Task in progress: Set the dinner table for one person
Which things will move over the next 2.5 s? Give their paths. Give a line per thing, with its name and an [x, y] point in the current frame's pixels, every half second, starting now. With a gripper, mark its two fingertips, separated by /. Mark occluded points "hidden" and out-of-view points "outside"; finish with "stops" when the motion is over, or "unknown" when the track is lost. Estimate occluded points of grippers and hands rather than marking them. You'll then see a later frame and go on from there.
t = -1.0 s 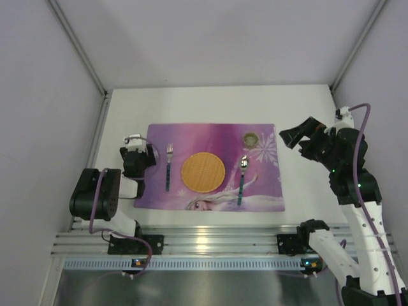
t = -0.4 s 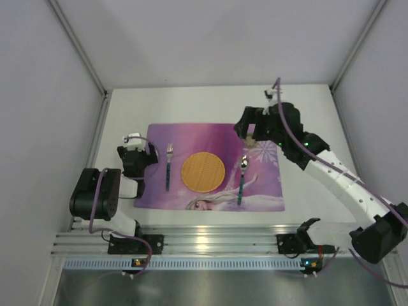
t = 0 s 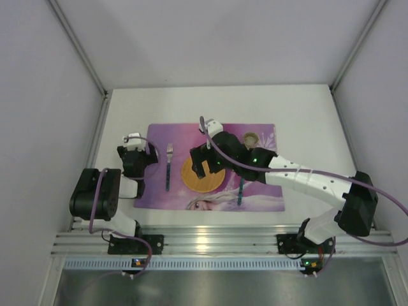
robot's right gripper: [193, 167]/[214, 156] [190, 173]/[210, 160] [206, 164]/[229, 154] [209, 161]/[232, 151] [213, 156]/[237, 146] [210, 148]/[235, 139]

